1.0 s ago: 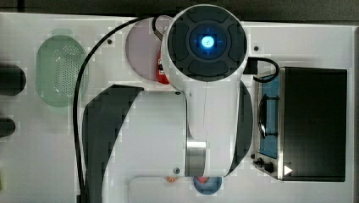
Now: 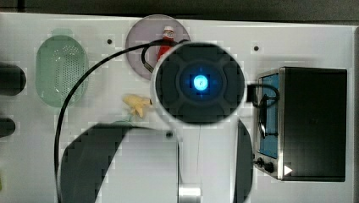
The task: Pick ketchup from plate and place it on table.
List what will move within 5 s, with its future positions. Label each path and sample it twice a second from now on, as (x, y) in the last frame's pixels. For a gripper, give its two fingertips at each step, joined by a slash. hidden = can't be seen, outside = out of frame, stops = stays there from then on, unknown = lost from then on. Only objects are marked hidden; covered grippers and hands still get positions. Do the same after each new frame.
red ketchup bottle: (166, 57) (166, 57) (166, 57) (166, 57) (166, 57) (166, 57) (166, 55) (167, 54) (170, 53) (184, 50) (195, 88)
gripper: (201, 118)/(170, 91) (199, 102)/(170, 85) (187, 87)/(161, 75) (184, 74)/(158, 68) (184, 63)/(159, 60) (182, 68)/(160, 66) (178, 67)/(158, 65) (177, 66)/(161, 65) (181, 69)/(163, 67) (201, 60)/(177, 55) (209, 108)/(187, 100)

